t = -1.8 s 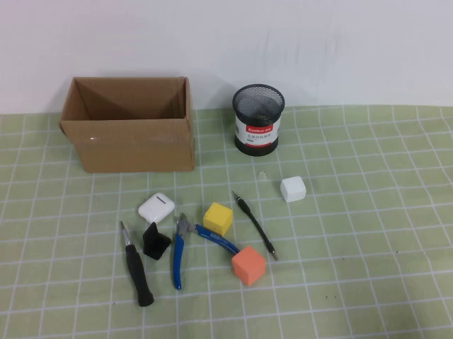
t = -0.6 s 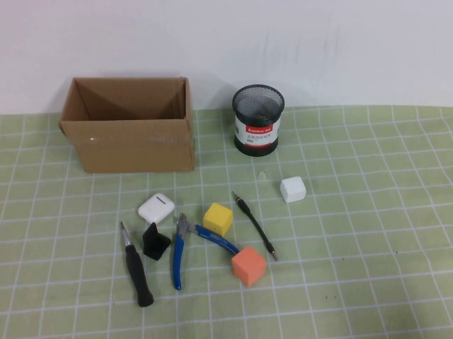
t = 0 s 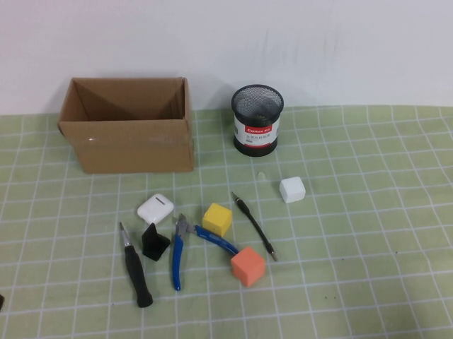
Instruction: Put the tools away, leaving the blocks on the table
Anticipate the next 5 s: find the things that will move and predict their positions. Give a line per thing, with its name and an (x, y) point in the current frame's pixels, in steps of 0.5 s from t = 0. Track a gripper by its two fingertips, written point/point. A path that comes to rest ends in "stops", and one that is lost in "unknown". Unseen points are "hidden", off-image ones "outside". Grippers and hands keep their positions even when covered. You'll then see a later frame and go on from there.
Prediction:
black-handled screwdriver: (136, 267) (136, 267) (136, 267) (136, 267) (136, 267) (136, 267) (136, 267) (124, 244) (169, 181) (231, 89) (243, 76)
robot's left gripper: outside (26, 293)/(26, 293) (135, 274)/(135, 274) (142, 278)/(145, 278) (133, 271)/(156, 273) (124, 266)/(147, 266) (125, 265)/(147, 266) (122, 237)/(135, 239) (170, 169)/(183, 175) (231, 87)/(243, 91) (258, 49)/(268, 52)

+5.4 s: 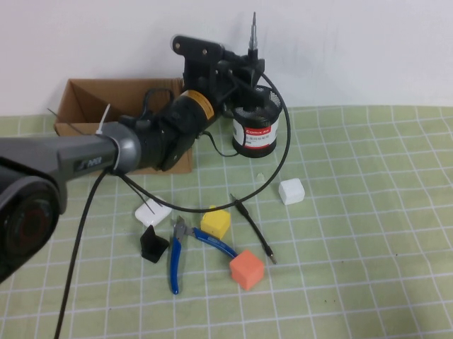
black-handled screwdriver: (253, 66) (256, 81) (260, 95) (263, 106) stops
blue-handled pliers: (196, 245) (196, 245) (196, 245) (196, 245) (196, 245) (196, 245) (196, 245) (201, 243) (196, 216) (154, 100) (140, 64)
yellow block: (218, 219) (218, 219) (218, 219) (218, 219) (218, 219) (218, 219) (218, 219) (224, 219) (229, 219) stops
orange block: (248, 266) (248, 266) (248, 266) (248, 266) (248, 266) (248, 266) (248, 266) (250, 274) (251, 282) stops
robot's left gripper: (252, 63)/(262, 66) (252, 69)/(261, 73) (248, 74)/(264, 79) (240, 81)/(247, 83) (212, 209)/(212, 209) (190, 256)/(208, 264) (171, 262)/(190, 269) (175, 262)/(187, 265) (184, 238)/(189, 239) (125, 86)/(130, 88) (112, 82)/(117, 84)

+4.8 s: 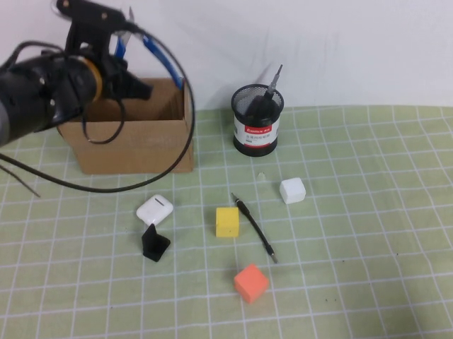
blue-handled pliers: (140, 54) (140, 79) (147, 99) hidden hidden hidden hidden hidden hidden hidden hidden
robot's left gripper: (116, 67)/(120, 69) (115, 87)/(120, 89) (125, 90)/(136, 97) (89, 41)/(99, 44) (27, 119)/(27, 119) (8, 174)/(8, 174) outside outside outside outside outside

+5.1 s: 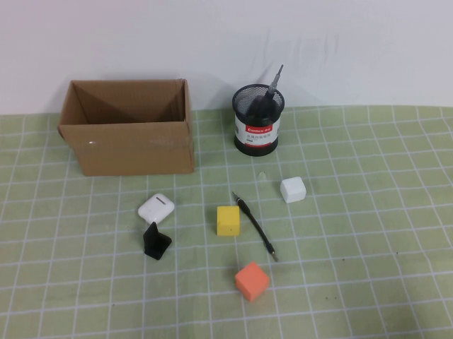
thin black precision screwdriver: (255, 225) (255, 225) (255, 225) (255, 225) (255, 225) (255, 225) (255, 225) (255, 225) (255, 225) (255, 225) (256, 173)
robot's right gripper: outside outside outside outside (343, 191)/(343, 191) (264, 193)/(275, 189) (243, 206)/(255, 201) (237, 214)/(248, 208) (234, 206)/(245, 198) (237, 209)/(246, 203) (252, 163)/(254, 161)

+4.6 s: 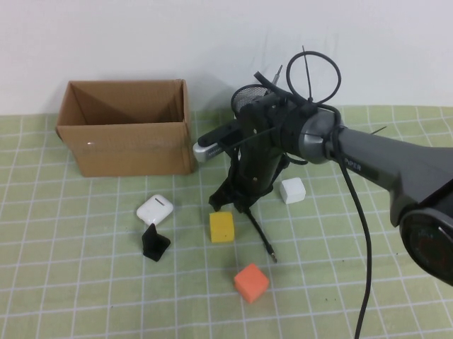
thin black precision screwdriver: (255, 225) (256, 160) (257, 95) (257, 89) (258, 108) stops
robot's right gripper: (241, 207)/(245, 204) (251, 127)/(253, 125) (260, 31)/(263, 30) (250, 58)/(265, 55) (268, 41)/(273, 40) (334, 67)/(334, 67) (405, 174)/(405, 174) outside outside stops

